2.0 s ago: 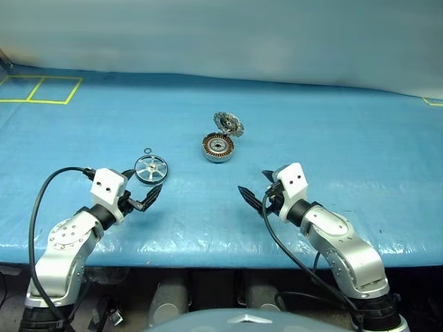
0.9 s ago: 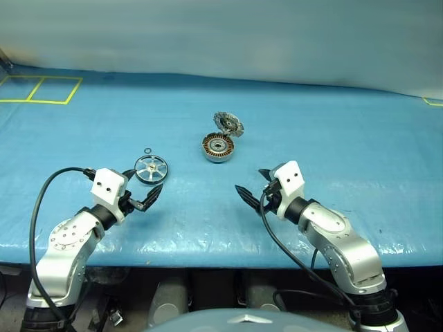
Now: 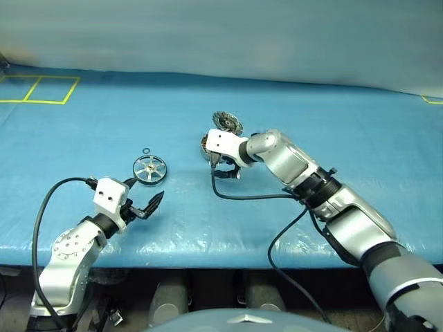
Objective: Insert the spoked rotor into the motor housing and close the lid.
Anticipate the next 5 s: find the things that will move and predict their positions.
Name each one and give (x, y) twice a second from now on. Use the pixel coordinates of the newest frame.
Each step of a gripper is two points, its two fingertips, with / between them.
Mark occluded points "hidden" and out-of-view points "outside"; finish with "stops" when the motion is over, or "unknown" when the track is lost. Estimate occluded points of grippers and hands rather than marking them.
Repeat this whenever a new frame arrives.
round motor housing: (217, 147) (215, 147) (213, 148) (215, 165) (219, 190) stops
round metal motor lid: (228, 123) (226, 122) (223, 125) (227, 143) (234, 171) (229, 166) stops
left gripper: (138, 178)/(164, 191) (152, 181)/(179, 196) (163, 181)/(189, 197) (161, 182)/(187, 199) (156, 182)/(183, 198) (155, 179)/(182, 194) (132, 152)/(158, 166) (115, 125)/(139, 137) (125, 127)/(145, 142) (131, 140)/(150, 152) (137, 146)/(151, 154)
right gripper: (220, 150)/(211, 173) (217, 142)/(208, 165) (215, 147)/(209, 163) (218, 165)/(212, 179) (222, 191)/(214, 209) (222, 189)/(205, 216) (224, 189)/(203, 213) (224, 193)/(203, 215) (226, 195)/(205, 214) (231, 194)/(208, 213) (232, 194)/(209, 213)

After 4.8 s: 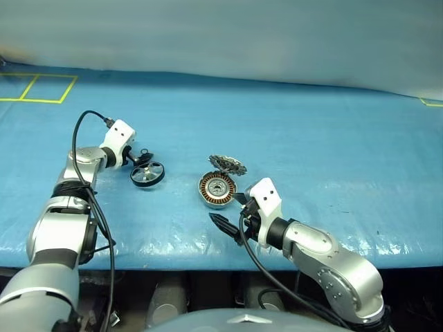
small black ring washer: (144, 151) (142, 151) (134, 150) (161, 146) (204, 172) (222, 185) (219, 185) (217, 185) (216, 185) (216, 185) hidden
left gripper: (134, 143)/(154, 154) (141, 150)/(147, 154) (133, 150)/(136, 153) (160, 144)/(163, 150) (203, 167)/(204, 175) (221, 181)/(221, 189) (218, 181)/(219, 188) (220, 175)/(220, 184) (222, 167)/(224, 181) (204, 184)/(205, 190) (199, 194)/(200, 196)
right gripper: (232, 194)/(209, 213) (232, 194)/(209, 212) (229, 192)/(206, 211) (227, 192)/(205, 212) (248, 197)/(224, 212) (256, 198)/(231, 211) (256, 197)/(231, 211) (256, 198)/(231, 211) (256, 199)/(231, 212) (244, 186)/(224, 201) (221, 182)/(215, 187)

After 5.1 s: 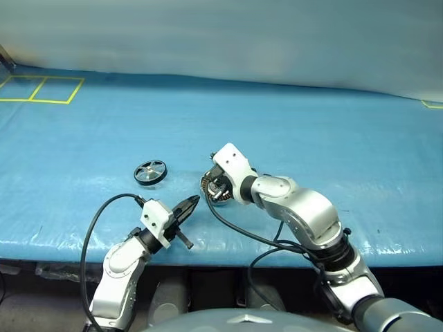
left gripper: (199, 195)/(200, 197) (197, 204)/(198, 206) (195, 205)/(196, 206) (195, 203)/(196, 205) (197, 204)/(198, 206) (199, 205)/(200, 207) (200, 206)/(202, 208) (202, 206)/(204, 208) (203, 206)/(205, 208) (204, 206)/(205, 208) (164, 186)/(166, 188)

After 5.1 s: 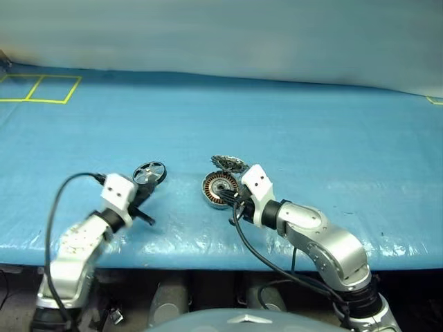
spoked rotor: (150, 174) (148, 175) (147, 174) (147, 174) (149, 174) (149, 174) (149, 174) (149, 175) (150, 175) (175, 176) (207, 179)
left gripper: (154, 181)/(156, 183) (148, 159)/(153, 171) (145, 155)/(148, 172) (143, 163)/(145, 174) (147, 167)/(150, 174) (147, 170)/(148, 177) (146, 174)/(147, 181) (150, 176)/(151, 183) (151, 174)/(152, 181) (175, 173)/(175, 183) (206, 172)/(206, 186)
right gripper: (218, 191)/(217, 193) (218, 194)/(217, 196) (221, 198)/(219, 200) (222, 201)/(221, 203) (222, 200)/(221, 202) (221, 200)/(220, 202) (221, 199)/(219, 201) (221, 199)/(220, 201) (222, 199)/(221, 201) (231, 202)/(229, 204) (241, 205)/(239, 207)

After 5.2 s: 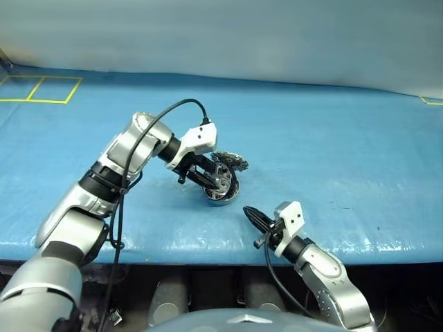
round metal motor lid: (230, 161) (231, 161) (230, 160) (228, 160) (229, 160) (231, 161) (234, 161) (236, 161) (232, 162) (224, 175) (220, 183)
left gripper: (219, 172)/(218, 187) (221, 167)/(220, 183) (220, 167)/(218, 182) (218, 170)/(216, 184) (221, 171)/(215, 190) (220, 174)/(212, 195) (208, 188)/(205, 201) (201, 206)/(203, 209) (204, 205)/(205, 207) stops
right gripper: (245, 206)/(243, 208) (247, 206)/(245, 208) (247, 207)/(246, 209) (247, 207)/(245, 209) (247, 206)/(246, 208) (247, 205)/(246, 206) (247, 201)/(245, 203) (260, 196)/(258, 199) (250, 153)/(249, 156) (225, 162)/(224, 165) (200, 181)/(199, 183)

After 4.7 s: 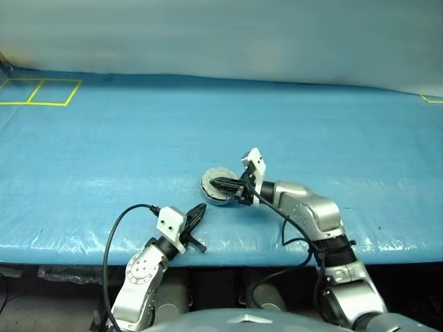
left gripper: (205, 203)/(206, 205) (208, 206)/(210, 208) (212, 207)/(213, 209) (213, 207)/(214, 210) (212, 207)/(213, 210) (211, 207)/(212, 210) (209, 207)/(210, 209) (205, 205)/(206, 207) (203, 204)/(204, 206) (196, 197)/(198, 200) (180, 178)/(182, 180)
right gripper: (211, 180)/(210, 183) (193, 181)/(191, 184) (229, 170)/(213, 180) (230, 171)/(207, 186) (226, 172)/(207, 185) (222, 173)/(204, 185) (220, 173)/(204, 187) (221, 173)/(206, 189) stops

